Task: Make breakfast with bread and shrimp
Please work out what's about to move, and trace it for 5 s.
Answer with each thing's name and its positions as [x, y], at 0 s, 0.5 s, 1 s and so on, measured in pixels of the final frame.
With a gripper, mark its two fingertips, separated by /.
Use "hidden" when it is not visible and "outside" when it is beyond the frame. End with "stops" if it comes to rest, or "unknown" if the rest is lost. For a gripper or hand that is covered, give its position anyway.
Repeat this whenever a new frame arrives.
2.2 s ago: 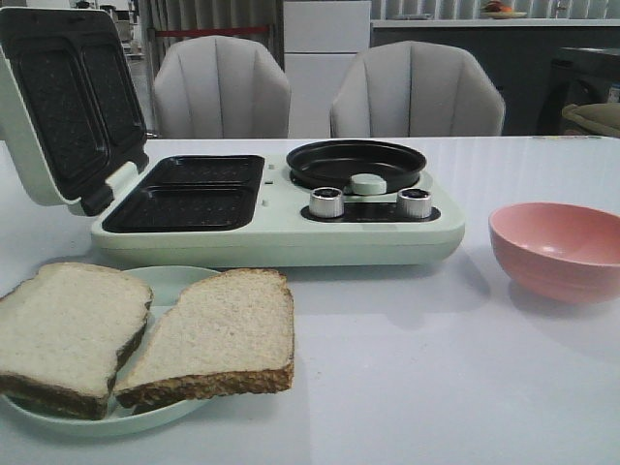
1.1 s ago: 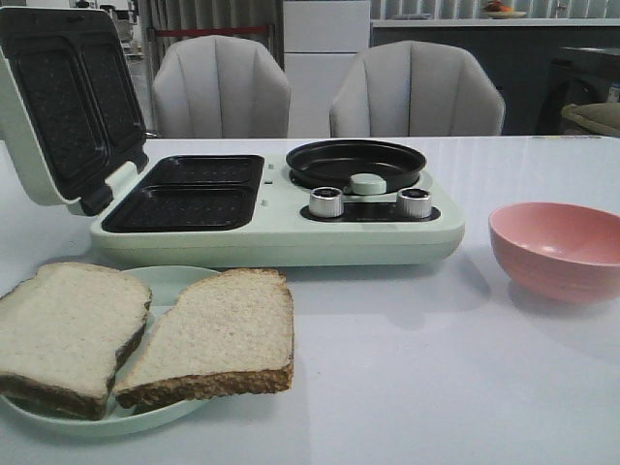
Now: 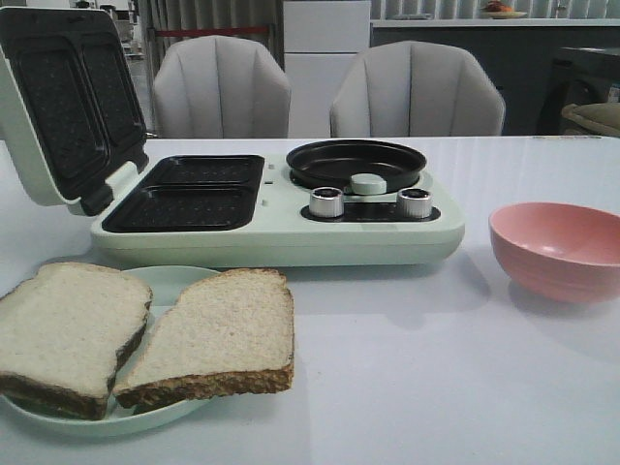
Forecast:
pale bread slice: [70, 337] [70, 337] [70, 337] [70, 337] [70, 337] [72, 336] [72, 333] [71, 288] [103, 159] [163, 62] [193, 86]
robot's left gripper: outside outside outside outside outside [2, 341]/outside [6, 345]/outside [7, 304]/outside [36, 111]/[27, 134] [116, 33]/[114, 51] [171, 72]/[170, 87]

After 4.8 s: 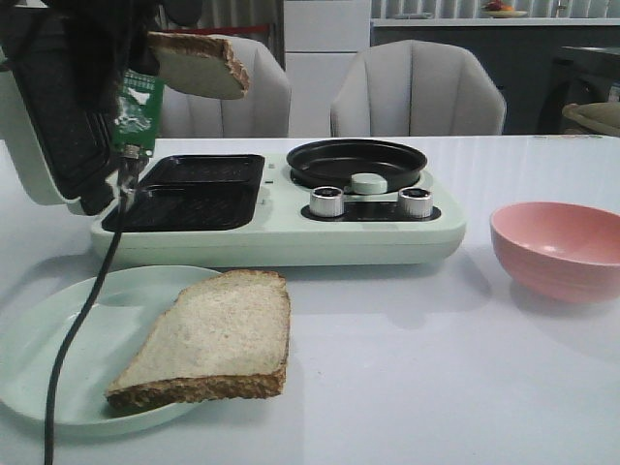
pale bread slice: [190, 65] [197, 121] [200, 144] [200, 166] stops
robot's left gripper: [161, 48]/[160, 64] [176, 117]/[176, 130] [181, 138]/[183, 160] [168, 139]/[179, 185] [140, 59]/[173, 98] outside outside outside outside outside outside

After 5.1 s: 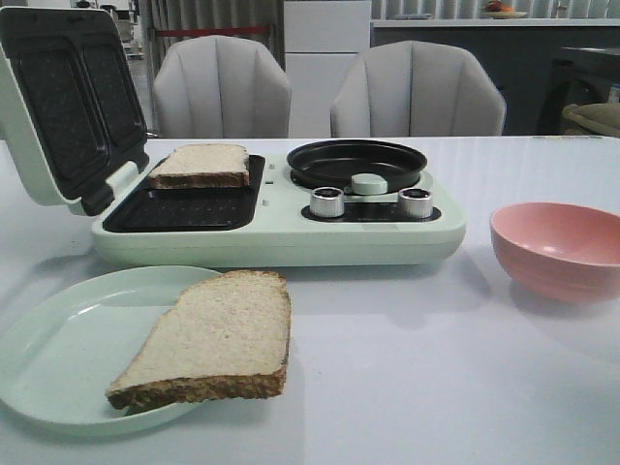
brown-crusted bread slice: [213, 341] [213, 341] [213, 341] [213, 341] [213, 341] [197, 326] [183, 172] [179, 157] [188, 185] [189, 192] [189, 192]
robot's right gripper: outside [536, 142]/[608, 172] [334, 258]/[394, 291] [278, 310]/[320, 341] [247, 297]/[284, 329] [229, 256]/[249, 278] [210, 103]/[228, 124] [203, 105]/[219, 122] [203, 131]/[240, 163] [259, 79]/[309, 93] outside

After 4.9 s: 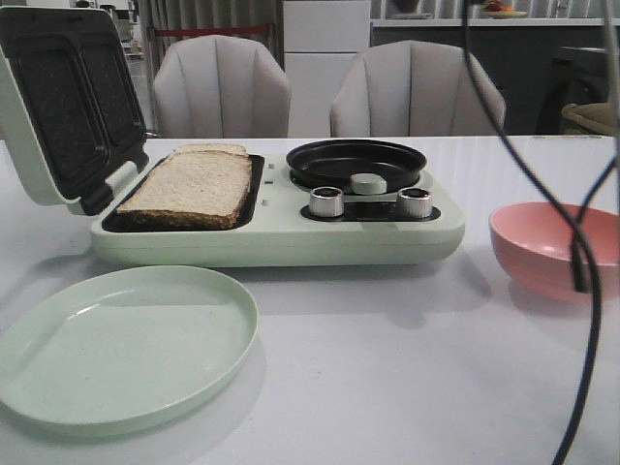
mint green sandwich maker lid: [70, 107] [70, 107] [70, 107] [70, 107] [70, 107] [70, 107] [70, 107] [70, 107] [70, 107] [95, 104] [171, 153]
robot's left gripper: outside outside outside outside outside outside outside outside outside/[3, 23] [57, 51]/[66, 18] [212, 118]/[227, 89]

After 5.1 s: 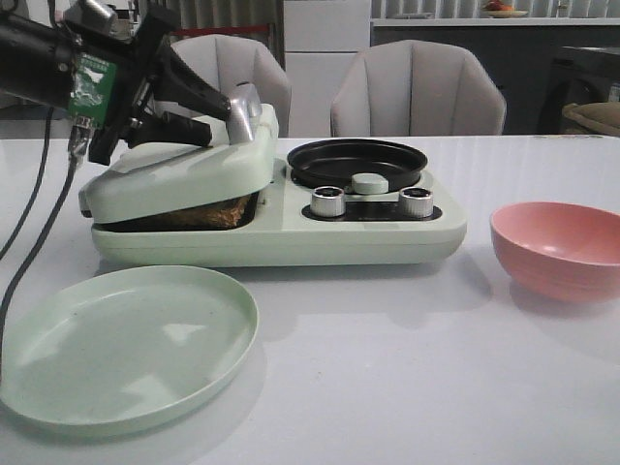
robot's left gripper: [224, 138]/[239, 110] [239, 125]/[252, 96] [122, 32]/[146, 22] outside outside outside outside outside outside outside outside
robot's right gripper: outside outside outside outside outside outside outside outside [598, 71]/outside outside [602, 239]/outside

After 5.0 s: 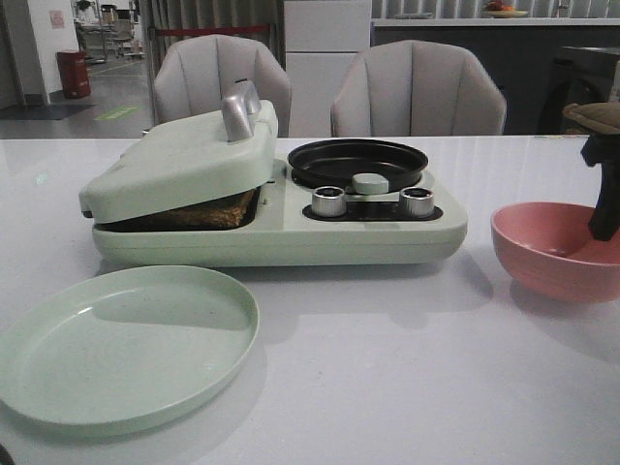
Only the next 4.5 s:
pink bowl: [564, 251] [550, 214] [475, 117] [399, 20] [361, 53] [333, 81] [379, 49] [403, 44] [479, 138] [555, 232]
orange shrimp: hidden hidden hidden [394, 54] [361, 98] [352, 140] [347, 174] stops
robot's right gripper: [603, 237]/outside [597, 222]/[617, 227] [521, 57]/[537, 62] [443, 6]/[460, 6] [395, 21]/[410, 14] [355, 38]/[366, 24] [424, 32]/[440, 30] [450, 27]/[467, 31] [573, 127]/[590, 131] [601, 230]/[618, 233]

